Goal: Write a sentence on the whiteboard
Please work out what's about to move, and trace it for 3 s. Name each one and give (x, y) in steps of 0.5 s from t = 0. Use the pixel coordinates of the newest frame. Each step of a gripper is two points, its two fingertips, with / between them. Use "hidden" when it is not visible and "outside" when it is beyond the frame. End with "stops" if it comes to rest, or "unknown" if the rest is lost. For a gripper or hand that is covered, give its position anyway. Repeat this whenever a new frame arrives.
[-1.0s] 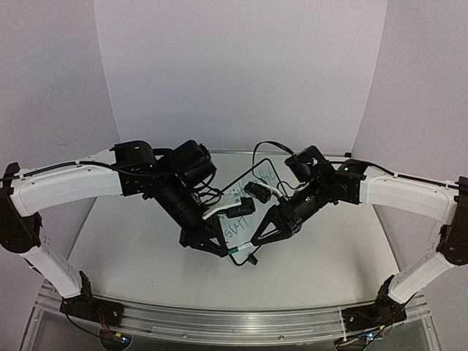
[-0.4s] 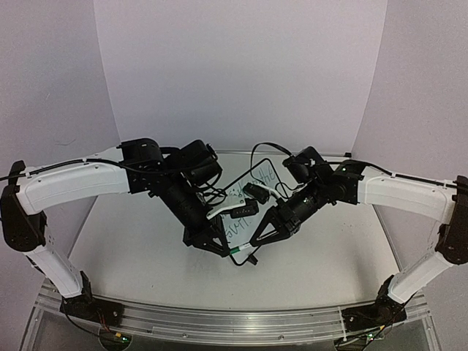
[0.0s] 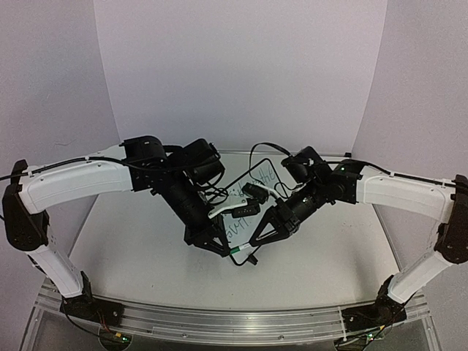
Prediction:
white marker with green cap: (252, 242) (273, 233) (302, 221) (331, 209) (332, 216) (328, 221) (328, 221)
left gripper: (224, 256)/(230, 252) (205, 240)/(210, 235) (178, 218)/(182, 212) (152, 196)/(154, 188) (140, 187)/(142, 179) (131, 190)/(129, 177) (119, 194)/(113, 176)
right gripper: (253, 246)/(249, 241) (273, 237)/(269, 233) (299, 224)/(297, 220) (326, 211)/(324, 207) (335, 210)/(332, 205) (341, 207)/(338, 198) (349, 201)/(347, 186)

